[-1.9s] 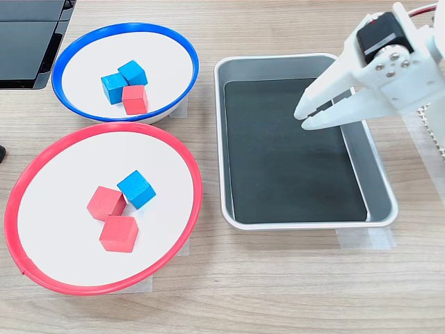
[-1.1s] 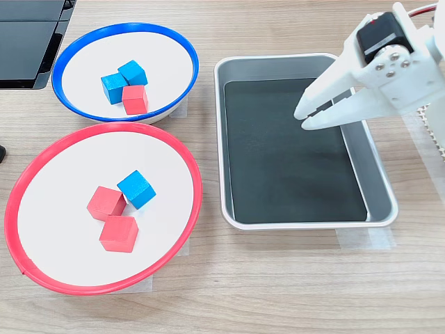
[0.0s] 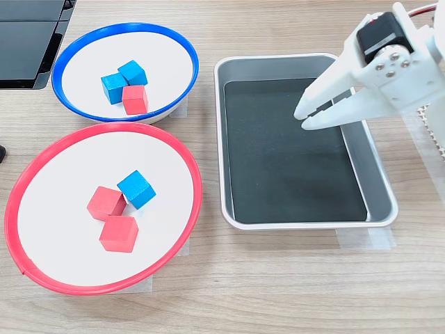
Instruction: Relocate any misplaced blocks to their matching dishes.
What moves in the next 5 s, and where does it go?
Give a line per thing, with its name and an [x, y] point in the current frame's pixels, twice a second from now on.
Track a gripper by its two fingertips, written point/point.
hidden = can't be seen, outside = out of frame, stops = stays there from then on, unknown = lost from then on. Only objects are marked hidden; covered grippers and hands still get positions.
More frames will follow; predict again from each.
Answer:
gripper: [306, 105]/[306, 105] [306, 105]/[306, 105] [306, 105]/[306, 105] [305, 84]/[305, 83] [242, 52]/[242, 52] [171, 36]/[170, 36] [144, 57]/[127, 56] [148, 76]/[126, 78] [146, 90]/[125, 93] [149, 96]/[130, 98] [144, 94]/[134, 96]

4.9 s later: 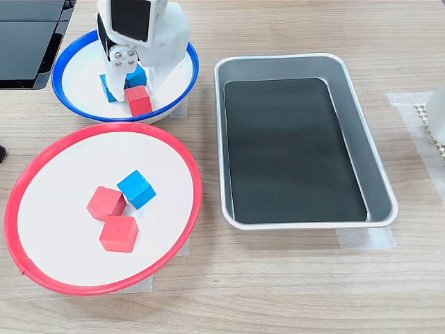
red cube: [138, 101] [134, 102] [136, 102] [133, 96] [112, 125] [151, 198] [154, 212] [145, 210] [136, 209] stops
blue cube: [136, 189] [136, 189] [136, 189] [136, 189] [136, 189] hidden hidden hidden [128, 179] stops
gripper: [144, 95]/[134, 96] [143, 101]/[128, 103] [148, 104]/[139, 106] [142, 100]/[141, 101] [111, 110]/[110, 110] [155, 190]/[154, 191] [168, 194]/[157, 205] [177, 184]/[162, 200] [136, 155]/[119, 166] [123, 148]/[106, 154] [133, 143]/[112, 148]

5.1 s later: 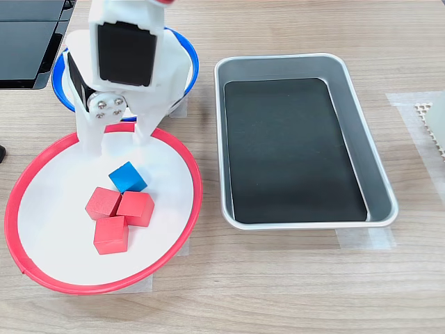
red cube: [136, 209] [136, 209] [137, 209] [138, 211] [139, 211] [140, 212] [140, 212] [140, 212] [141, 213] [142, 218] [143, 220]
blue cube: [128, 179] [128, 179] [128, 180] [129, 181] [128, 182] [129, 184] [129, 184] [130, 184] [121, 163] [99, 114] [108, 56]
red cube: [104, 205] [104, 205] [104, 205] [104, 205] [107, 210] [106, 222] [106, 222] [106, 221] [105, 220] stops
red cube: [111, 236] [111, 236] [111, 236] [111, 236] [111, 237] [114, 247] stops
gripper: [132, 142]/[112, 147] [133, 150]/[113, 155] [144, 163]/[124, 168] [141, 166]/[119, 171] [142, 176]/[119, 183] [149, 187]/[128, 194] [147, 183]/[127, 191] [143, 180]/[125, 187] [141, 179]/[140, 179] [103, 148]/[102, 149] [116, 57]/[115, 57]

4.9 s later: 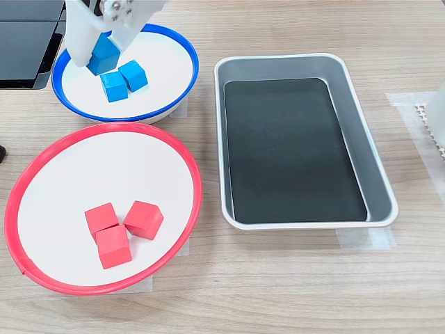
blue cube: [102, 54] [136, 61] [141, 80] [140, 84] [138, 89] [136, 93] stops
gripper: [109, 58]/[108, 58] [140, 62]/[139, 62] [144, 78]/[138, 81] [136, 71]/[119, 79] [167, 24]/[167, 24] [268, 26]/[268, 26] [311, 68]/[311, 68] [305, 94]/[305, 94] [307, 108]/[307, 108] stops

